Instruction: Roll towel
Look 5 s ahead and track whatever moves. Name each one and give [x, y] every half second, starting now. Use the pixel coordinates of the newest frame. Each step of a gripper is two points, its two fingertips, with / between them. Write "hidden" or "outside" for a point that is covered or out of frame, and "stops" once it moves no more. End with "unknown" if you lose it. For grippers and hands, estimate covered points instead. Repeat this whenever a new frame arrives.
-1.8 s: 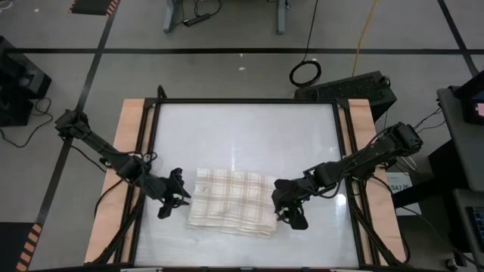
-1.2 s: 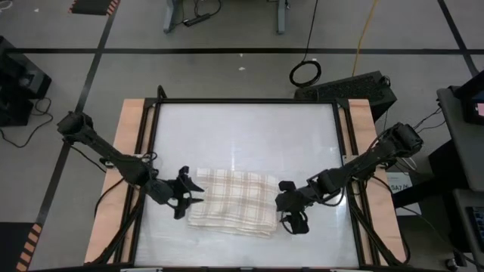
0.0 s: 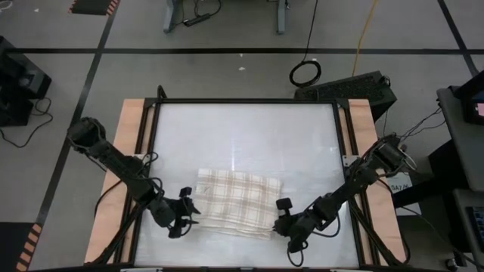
cream plaid towel: [236, 203] [236, 203] [236, 203] [236, 204] [234, 211] [237, 218] [237, 218] [236, 217] [232, 207] [230, 199] [230, 199]
robot's left gripper: [201, 214]/[199, 223] [194, 212]/[193, 221] [193, 216]/[193, 217] [193, 217]/[193, 217] [185, 221]/[185, 221] [187, 212]/[186, 217] [210, 207]/[210, 213] [213, 214]/[213, 215] [207, 191]/[207, 191] [206, 174]/[206, 174] [219, 209]/[218, 212]
robot's right gripper: [273, 230]/[273, 229] [273, 230]/[273, 229] [273, 229]/[273, 229] [272, 229]/[272, 229] [275, 239]/[275, 239] [277, 250]/[272, 237] [270, 225]/[268, 215] [271, 219]/[271, 218] [265, 222]/[265, 222] [260, 213]/[260, 213] [284, 197]/[284, 194]

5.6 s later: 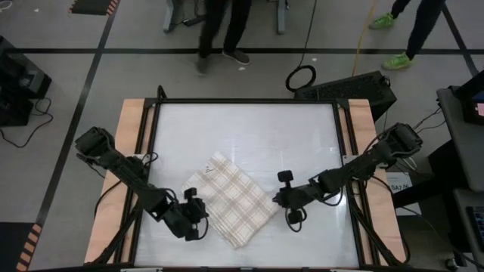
cream plaid towel: [230, 199] [231, 196] [233, 188] [233, 188] [233, 188] [233, 188] [232, 188] [234, 187] [234, 188] [235, 190] [233, 196]
robot's left gripper: [208, 216]/[208, 216] [199, 198]/[199, 198] [202, 175]/[202, 175] [208, 210]/[208, 212] [221, 221]/[219, 235] [220, 224]/[216, 238] [220, 221]/[219, 226] [219, 221]/[218, 223] [219, 221]/[218, 223] [219, 222]/[218, 224] [215, 232]/[215, 234]
robot's right gripper: [273, 201]/[272, 201] [269, 209]/[269, 209] [262, 214]/[262, 214] [278, 212]/[278, 211] [276, 221]/[271, 210] [271, 224]/[267, 214] [270, 222]/[267, 216] [273, 228]/[269, 220] [269, 230]/[265, 219] [264, 226]/[264, 225] [262, 230]/[262, 229]

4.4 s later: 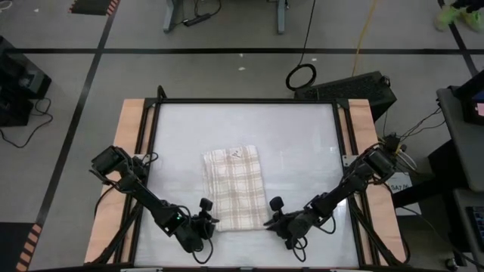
cream plaid towel: [235, 189] [234, 196] [228, 199] [222, 192] [218, 198] [215, 203] [211, 200] [209, 199] stops
robot's left gripper: [219, 221]/[218, 223] [217, 230]/[216, 232] [210, 233]/[210, 234] [200, 221]/[200, 222] [199, 217]/[199, 217] [197, 234]/[197, 235] [193, 233]/[193, 233] [190, 231]/[190, 232] stops
robot's right gripper: [265, 226]/[264, 224] [263, 231]/[263, 231] [258, 230]/[258, 230] [251, 221]/[250, 221] [249, 209]/[249, 209] [252, 224]/[252, 223] [249, 218]/[249, 217] [246, 218]/[246, 218] [246, 204]/[246, 196] [237, 228]/[236, 213] [228, 244]/[225, 228]

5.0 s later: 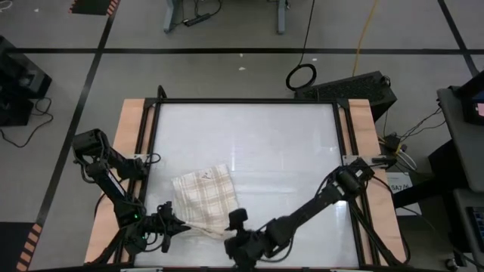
cream plaid towel: [207, 202] [207, 202] [207, 202] [208, 203] [208, 204] [207, 200] [207, 196] [206, 191] [206, 191] [205, 190] [205, 197]
robot's left gripper: [191, 228]/[191, 228] [191, 227]/[191, 228] [191, 227]/[191, 228] [190, 230]/[189, 236] [186, 221]/[183, 238] [210, 216]/[210, 237] [216, 207]/[220, 228] [220, 209]/[223, 232] [214, 204]/[220, 224] [209, 226]/[209, 227] [198, 232]/[197, 233]
robot's right gripper: [228, 244]/[225, 228] [226, 241]/[224, 226] [225, 237]/[223, 227] [227, 230]/[227, 229] [232, 224]/[232, 224] [229, 211]/[229, 211] [229, 208]/[229, 208] [229, 205]/[229, 205] [229, 204]/[229, 203] [235, 209]/[235, 209] [230, 225]/[230, 225]

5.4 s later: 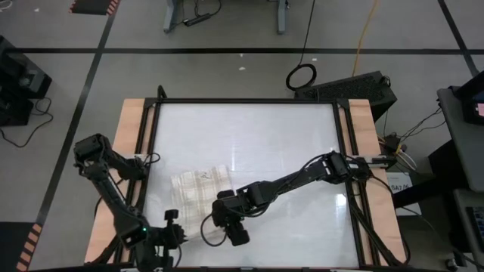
cream plaid towel: [204, 202] [205, 202] [205, 201] [205, 201] [207, 207] [210, 214] [210, 216] [209, 215] [206, 214] stops
robot's left gripper: [188, 239]/[188, 240] [192, 235]/[192, 236] [192, 235]/[192, 236] [191, 235]/[191, 236] [192, 244]/[192, 244] [197, 246]/[197, 247] [196, 244]/[196, 245] [195, 239]/[196, 242] [194, 236]/[195, 240] [195, 235]/[195, 241] [192, 234]/[193, 246]
robot's right gripper: [224, 231]/[222, 223] [239, 237]/[235, 222] [239, 242]/[237, 229] [235, 234]/[234, 228] [238, 235]/[238, 235] [246, 241]/[246, 240] [243, 229]/[242, 228] [240, 217]/[236, 206] [243, 225]/[238, 212] [235, 244]/[231, 230] [234, 239]/[230, 225]

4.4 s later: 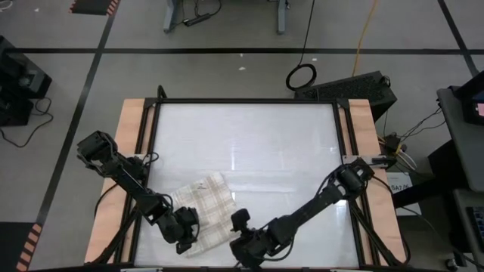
cream plaid towel: [206, 213] [205, 212] [204, 211] [202, 206] [201, 199] [209, 195] [217, 194] stops
robot's left gripper: [195, 236]/[195, 241] [193, 234]/[194, 246] [184, 222]/[184, 235] [196, 232]/[193, 247] [198, 233]/[199, 246] [188, 217]/[190, 229] [192, 217]/[193, 230] [190, 214]/[190, 230] [187, 210]/[188, 222] [189, 208]/[189, 219] [189, 213]/[189, 214]
robot's right gripper: [236, 244]/[231, 229] [234, 239]/[230, 226] [233, 237]/[229, 223] [232, 232]/[228, 218] [231, 223]/[228, 209] [238, 229]/[235, 215] [236, 229]/[234, 214] [236, 228]/[233, 214] [237, 228]/[233, 214] stops

